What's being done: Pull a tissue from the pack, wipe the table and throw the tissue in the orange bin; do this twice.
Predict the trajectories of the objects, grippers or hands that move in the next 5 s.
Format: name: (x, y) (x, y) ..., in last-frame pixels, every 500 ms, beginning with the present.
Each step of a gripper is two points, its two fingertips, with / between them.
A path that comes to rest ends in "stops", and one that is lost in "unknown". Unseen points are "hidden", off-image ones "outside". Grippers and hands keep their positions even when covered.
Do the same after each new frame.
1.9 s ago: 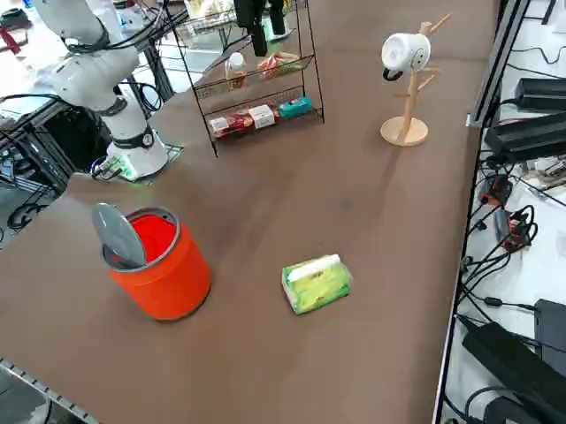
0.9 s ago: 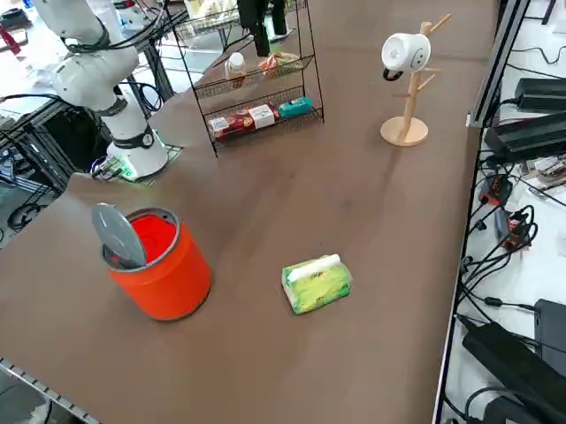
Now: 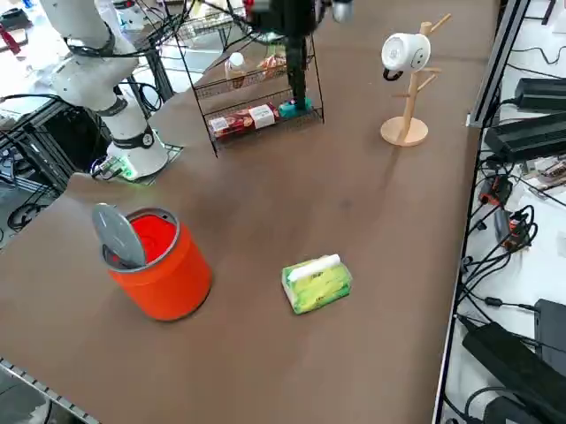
gripper: (301, 112)/(302, 91) (324, 174)/(310, 152) (333, 206)/(316, 187) (335, 236)/(315, 220) (325, 256)/(309, 242) (321, 272)/(306, 259) (319, 272)/(308, 263) (318, 272)/(309, 264) (317, 271)/(310, 266) (314, 269)/(313, 268) (316, 263)/(316, 263)

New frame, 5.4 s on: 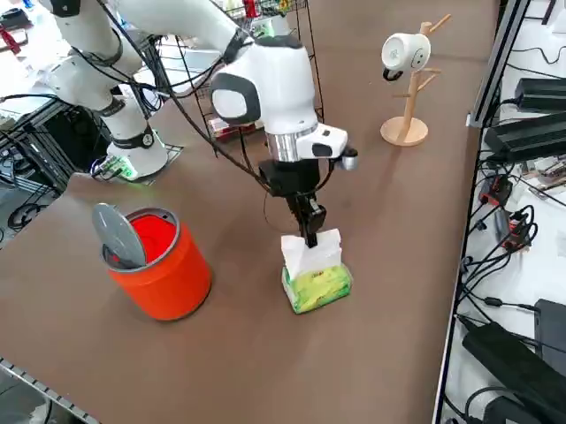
white tissue: (311, 253) (311, 222) (311, 191) (309, 171) (305, 163) (301, 154) (297, 158) (292, 162) (288, 166) (288, 170) (288, 172)
gripper: (310, 241)/(309, 241) (309, 213)/(309, 212) (310, 173)/(310, 173) (312, 139)/(312, 139) (307, 131)/(307, 130) (302, 140)/(302, 139) (297, 147)/(297, 147) (290, 151)/(290, 151) (284, 156)/(284, 156) (282, 165)/(282, 165) (282, 173)/(283, 172)

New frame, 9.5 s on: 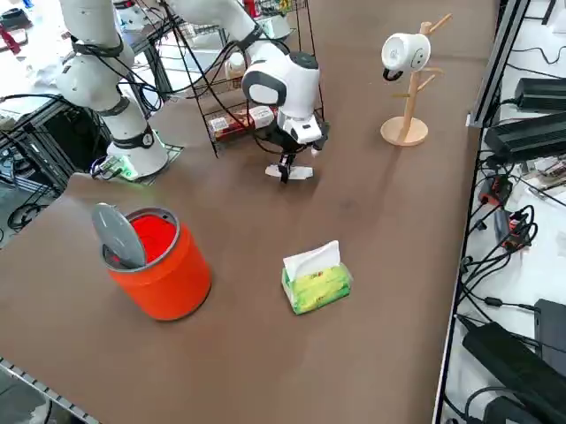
white tissue: (288, 172) (286, 170) (283, 168) (280, 166) (271, 152) (244, 154) (211, 161) (182, 174) (157, 192) (144, 201) hidden
gripper: (285, 179)/(286, 178) (279, 178)/(279, 177) (277, 165)/(277, 165) (276, 151)/(276, 150) (269, 137)/(269, 137) (239, 143)/(239, 142) (206, 145)/(206, 144) (154, 157)/(154, 157) (133, 172)/(134, 171) (129, 194)/(130, 192) (131, 201)/(133, 196)

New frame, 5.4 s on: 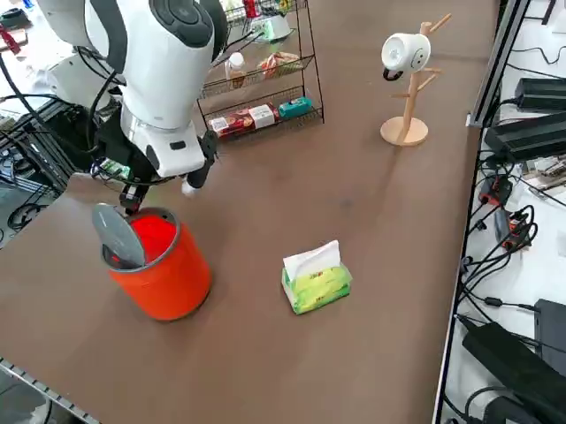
white tissue: (312, 261) (312, 261) (312, 261) (312, 261) (312, 261) (312, 261) (312, 261) (312, 261) (312, 261) (311, 250) (307, 237)
gripper: (132, 209)/(138, 199) (143, 210)/(158, 177) (210, 199)/(217, 168) (273, 232)/(271, 203) (306, 250)/(298, 223) (310, 257)/(299, 234) (312, 263)/(301, 245) (311, 266)/(303, 252) (306, 262)/(305, 261) (306, 254)/(306, 253) (296, 225)/(296, 224)

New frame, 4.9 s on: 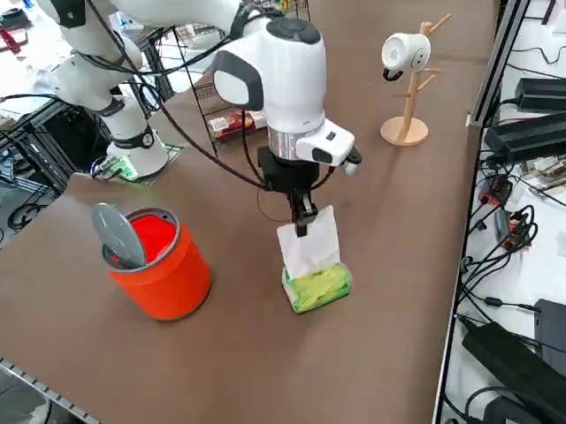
white tissue: (310, 243) (301, 218) (293, 193) (290, 176) (292, 166) (295, 155) (294, 154) (290, 162) (289, 169) (288, 174) (287, 175)
gripper: (300, 230)/(300, 230) (283, 202)/(283, 202) (284, 162)/(284, 162) (284, 149)/(284, 148) (291, 143)/(291, 143) (294, 132)/(295, 132) (287, 140)/(287, 139) (284, 151)/(284, 151) (281, 162)/(282, 162) (279, 168)/(279, 167) (275, 173)/(275, 173)

